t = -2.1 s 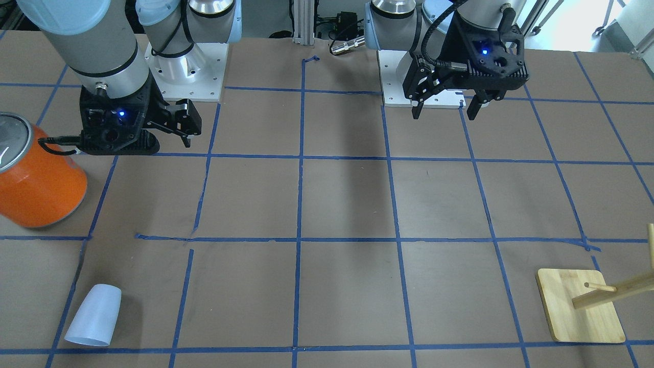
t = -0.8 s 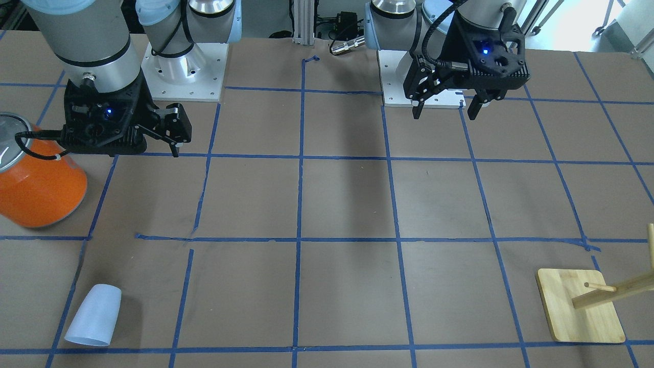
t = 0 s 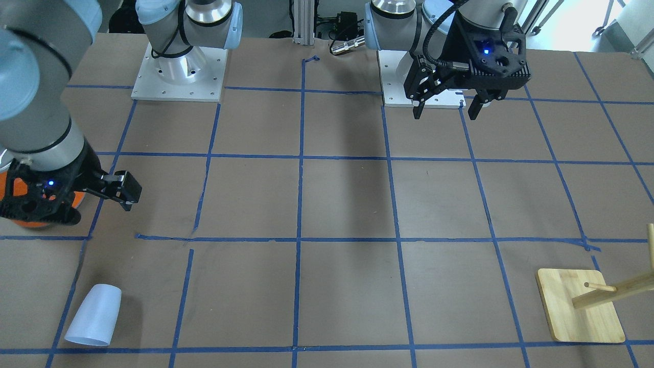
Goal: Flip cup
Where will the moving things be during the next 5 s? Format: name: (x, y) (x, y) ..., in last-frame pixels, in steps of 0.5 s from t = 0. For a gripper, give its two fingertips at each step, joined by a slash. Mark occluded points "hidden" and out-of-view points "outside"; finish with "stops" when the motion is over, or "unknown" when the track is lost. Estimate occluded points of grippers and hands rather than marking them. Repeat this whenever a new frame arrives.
light blue cup: (94, 316) (94, 316) (94, 316) (94, 316) (94, 316) (107, 313) (150, 305) (193, 296) (238, 284) (281, 279) (319, 283)
robot's right gripper: (128, 205)/(75, 200) (116, 246)/(70, 241) (119, 279)/(75, 275) (123, 289)/(80, 285) (124, 302)/(83, 299) (115, 305)/(81, 304) (141, 301)/(104, 303) (200, 282)/(161, 283) (258, 255)/(225, 267) (302, 264)/(282, 284) (314, 267)/(301, 288)

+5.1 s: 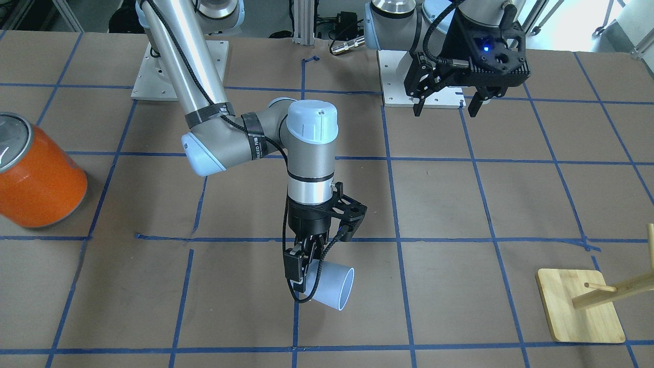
light blue cup: (328, 284) (334, 267) (355, 245) (358, 239) (356, 237) (355, 236) (355, 237) (354, 238) (354, 239) (354, 240) (345, 237)
robot's left gripper: (468, 115)/(418, 115) (468, 115)/(417, 114) (468, 115)/(418, 115) (468, 114)/(418, 114) (468, 114)/(418, 114) (463, 120)/(415, 119) (465, 150)/(423, 148) (431, 197)/(397, 190) (399, 233)/(371, 224) (373, 245)/(352, 237) (347, 245)/(344, 244)
robot's right gripper: (314, 264)/(302, 285) (323, 250)/(321, 272) (341, 235)/(345, 257) (340, 226)/(344, 248) (340, 223)/(344, 248) (331, 226)/(333, 258) (271, 229)/(258, 267) (156, 220)/(115, 256) (110, 207)/(55, 217) (99, 202)/(50, 191) (117, 178)/(71, 164)

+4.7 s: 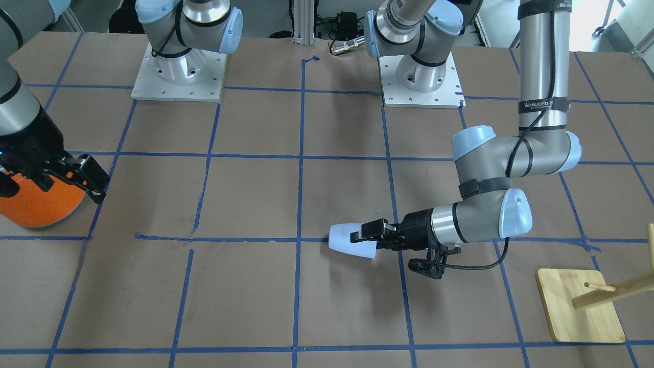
light blue cup: (354, 240) (340, 235) (395, 258) (452, 284) (484, 309) (482, 304) (477, 298) (474, 293) stops
robot's left gripper: (359, 246)/(346, 240) (346, 244)/(346, 244) (371, 253)/(370, 253) (454, 291)/(453, 291) (471, 311)/(470, 310) (463, 301)/(462, 301) (456, 294)/(455, 294) (473, 291)/(442, 282) (491, 235)/(444, 226) (490, 134)/(442, 127) (470, 116)/(420, 117)
robot's right gripper: (103, 191)/(55, 179) (142, 171)/(97, 157) (162, 165)/(116, 152) (163, 164)/(116, 152) (163, 164)/(116, 152) (163, 164)/(117, 152) (165, 162)/(119, 150) (166, 158)/(120, 146) (174, 149)/(127, 139) (191, 144)/(143, 136) (188, 143)/(139, 134)

